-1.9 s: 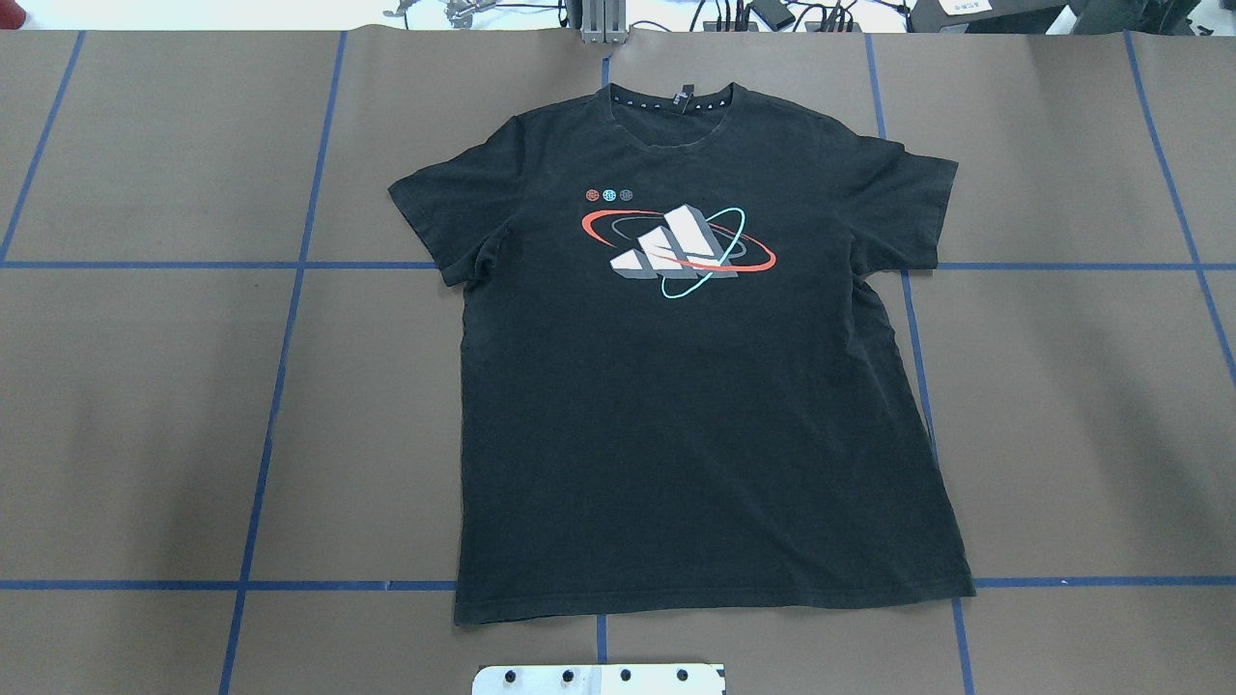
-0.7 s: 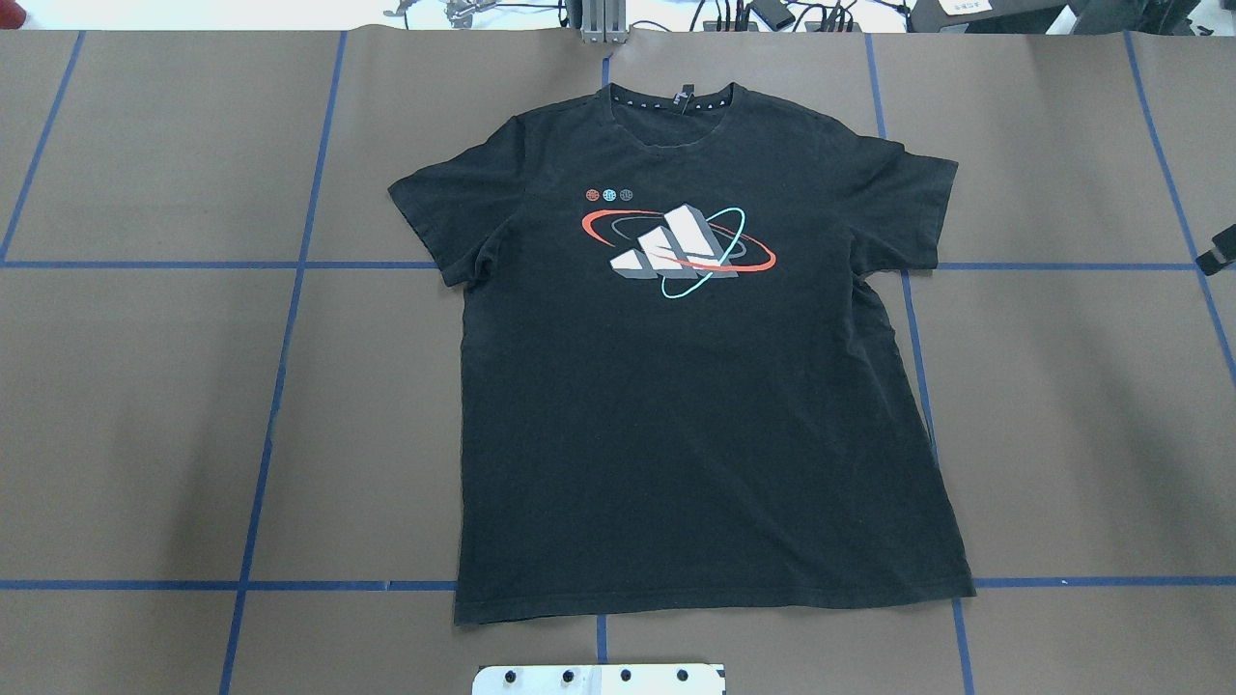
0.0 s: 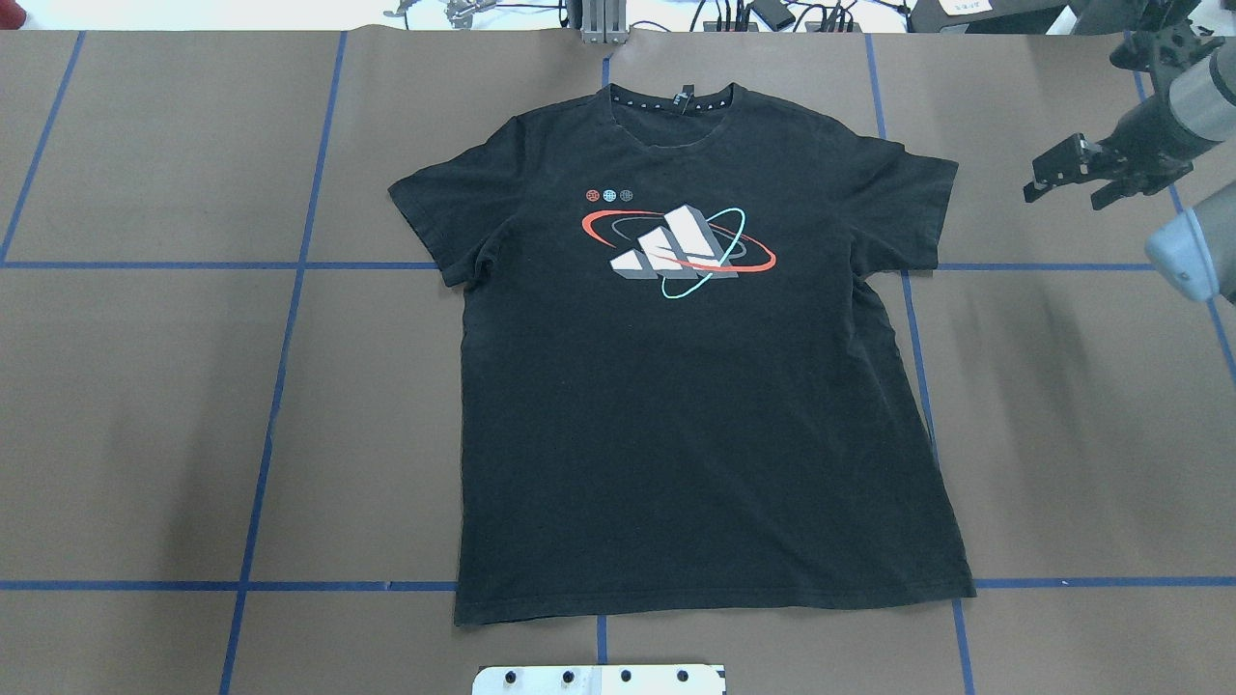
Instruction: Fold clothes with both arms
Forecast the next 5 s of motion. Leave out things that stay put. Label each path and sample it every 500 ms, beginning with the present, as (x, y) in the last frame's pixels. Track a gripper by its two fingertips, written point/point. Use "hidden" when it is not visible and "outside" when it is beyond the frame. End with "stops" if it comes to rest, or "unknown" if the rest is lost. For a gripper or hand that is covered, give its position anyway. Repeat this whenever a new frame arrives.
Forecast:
robot's right gripper: (1025, 196)/(1088, 202) (961, 125)/(1022, 141) (974, 120)/(1029, 143) (933, 128)/(988, 151) (928, 140)/(980, 163) (929, 150)/(975, 171) (927, 159)/(969, 177) (931, 159)/(961, 172) (935, 165)/(936, 165) (921, 148)/(922, 148) (869, 140)/(870, 140)

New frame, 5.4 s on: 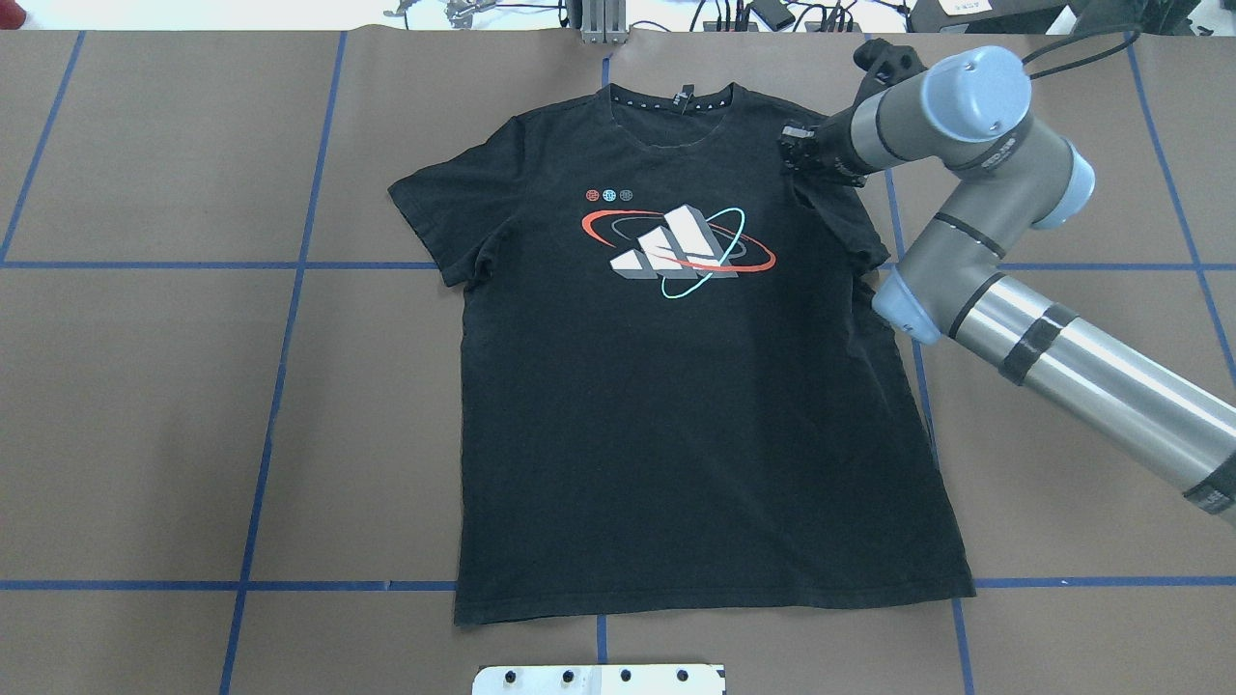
robot's left gripper: outside outside outside (171, 145)/(225, 154) (303, 165)/(353, 169) (336, 164)/(387, 164) (359, 167)/(404, 161) (383, 183)/(409, 180) stops
robot's right gripper: (784, 169)/(785, 170) (749, 170)/(750, 171) (719, 146)/(754, 163) (741, 165)/(799, 195) (785, 196)/(843, 226) (798, 202)/(856, 232) (809, 207)/(867, 237) stops

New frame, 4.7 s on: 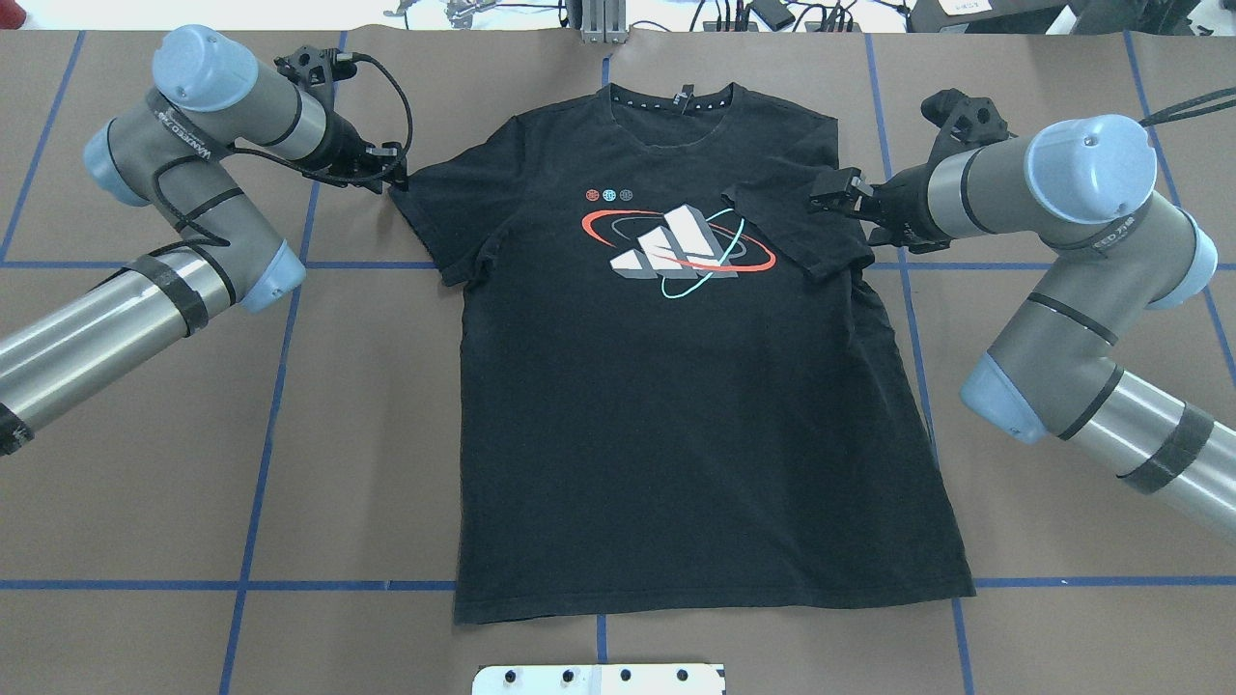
robot's left gripper: (382, 189)/(406, 187) (385, 192)/(408, 190) (390, 193)/(405, 191) (407, 173)/(407, 173) (465, 160)/(465, 160) (547, 171)/(548, 171) (554, 160)/(555, 160) (559, 164)/(560, 163) (537, 162)/(586, 140) (524, 169)/(588, 139) (465, 214)/(529, 185)
robot's right gripper: (809, 207)/(867, 237) (809, 208)/(867, 238) (808, 209)/(866, 238) (808, 209)/(866, 238) (809, 208)/(867, 237) (816, 212)/(874, 241) (819, 213)/(877, 242) (818, 212)/(876, 241) (819, 208)/(877, 238) (880, 247)/(938, 281) (945, 372)/(1008, 414)

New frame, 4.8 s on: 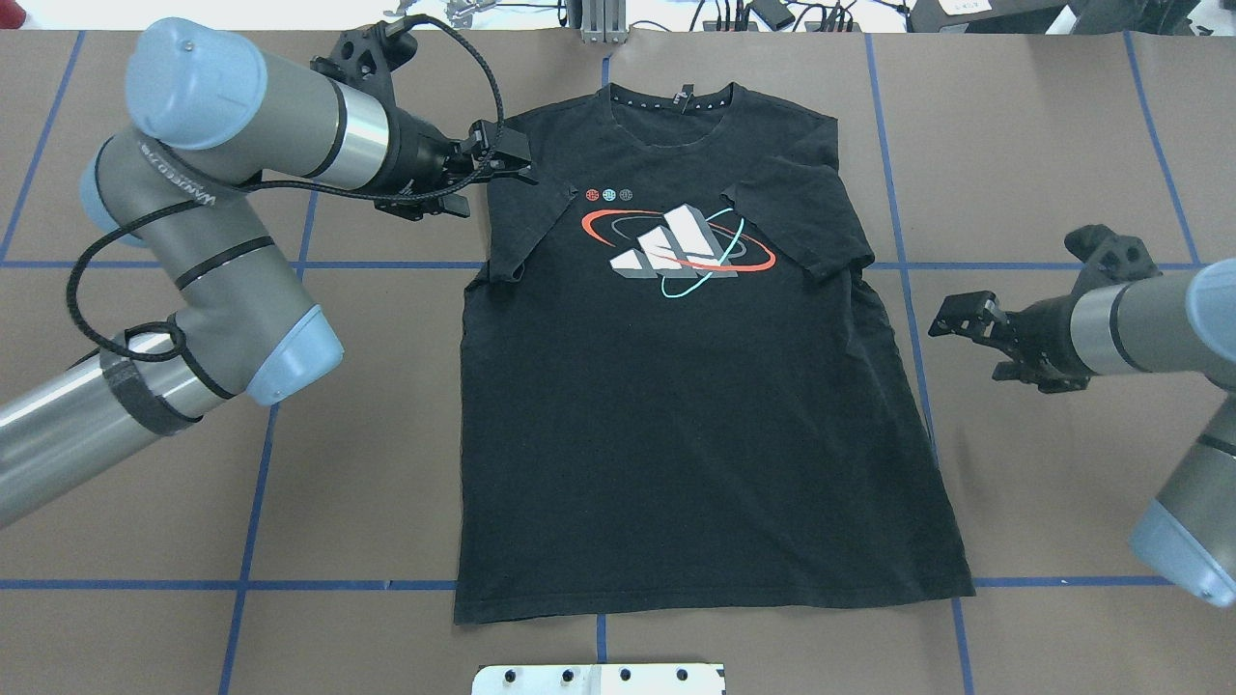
robot's left gripper: (472, 207)/(536, 177) (469, 222)/(533, 194) (471, 223)/(535, 195) (473, 224)/(538, 195) (474, 229)/(538, 201) (472, 232)/(536, 203) (474, 294)/(537, 258) (467, 481)/(532, 435) (432, 601)/(497, 556) (426, 629)/(483, 591) (441, 629)/(477, 605)
robot's right gripper: (932, 331)/(991, 370) (939, 466)/(1012, 511) (938, 527)/(1004, 572) (939, 556)/(1003, 599) (937, 567)/(990, 602) (957, 583)/(959, 584) (959, 586)/(960, 586) (959, 595)/(960, 596) stops

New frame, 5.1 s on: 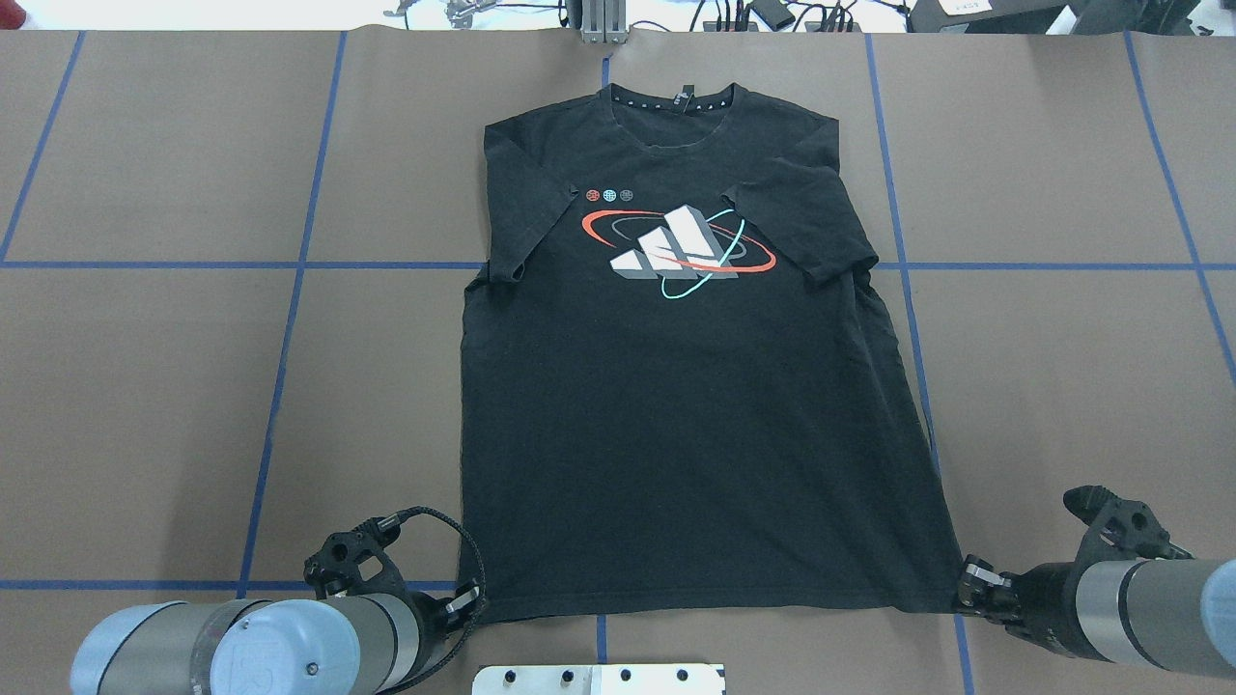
black printed T-shirt: (686, 365) (686, 365) (684, 366) (680, 377) (677, 393) (681, 400) (685, 350) (682, 307) (682, 287) (679, 274) (676, 263)
robot's left gripper: (443, 629)/(477, 607) (459, 617)/(459, 617) (458, 609)/(458, 609) (423, 613)/(423, 613) (404, 616)/(404, 616) (424, 589)/(424, 589) (474, 408)/(474, 408) (464, 271)/(464, 271) (449, 224)/(449, 224) (452, 204)/(452, 204) (443, 164)/(443, 164)
robot's right gripper: (958, 602)/(959, 603) (959, 602)/(960, 602) (958, 602)/(959, 602) (950, 614)/(951, 614) (960, 649)/(961, 650) (984, 631)/(986, 632) (972, 519)/(973, 520) (939, 370)/(940, 371) (933, 281)/(934, 281) (916, 225)/(917, 226) (903, 201)/(904, 202)

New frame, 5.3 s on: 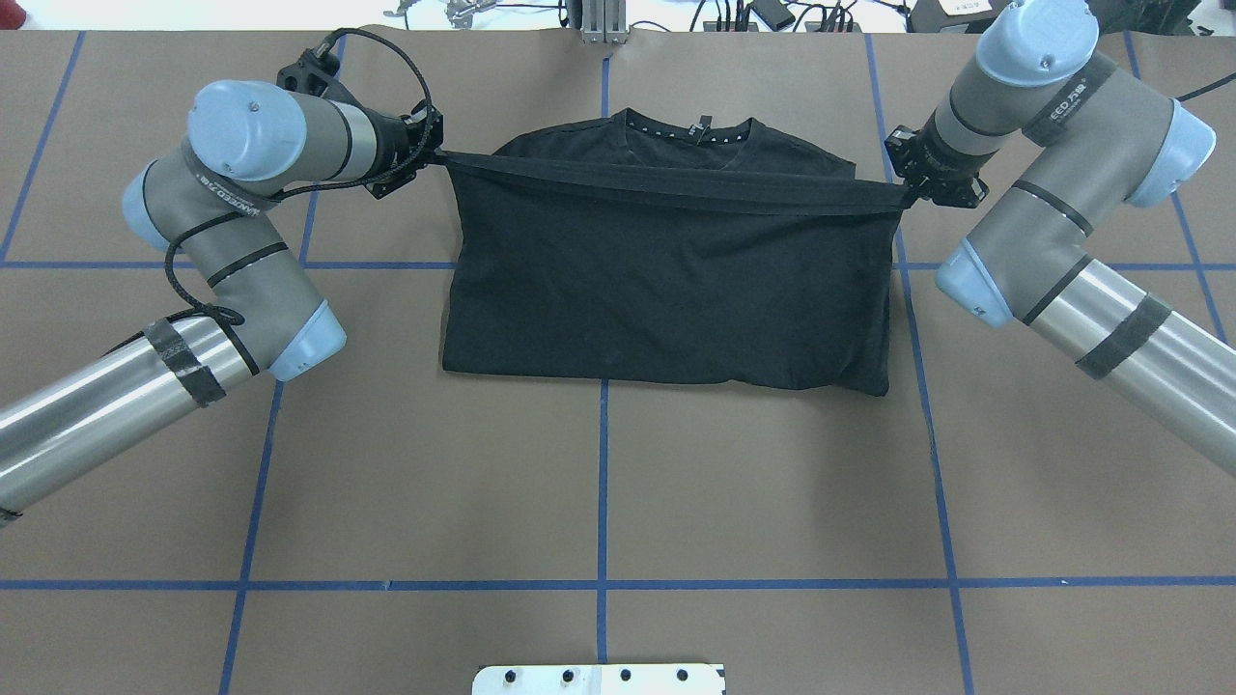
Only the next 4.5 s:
black printed T-shirt: (674, 257) (678, 253) (682, 251) (682, 251) (682, 251) (682, 251) (682, 251) (682, 251) (684, 253) (706, 292)
robot's left gripper: (440, 156)/(440, 156) (442, 150)/(442, 150) (429, 141)/(439, 130) (412, 133)/(442, 99) (416, 129)/(446, 95) stops
robot's right gripper: (908, 198)/(909, 199) (906, 191)/(906, 192) (890, 173)/(904, 184) (872, 151)/(924, 193) (889, 255)/(939, 312) (882, 284)/(919, 342) (853, 303)/(882, 350) (858, 321)/(871, 342) (888, 355)/(889, 355) (908, 429)/(908, 430)

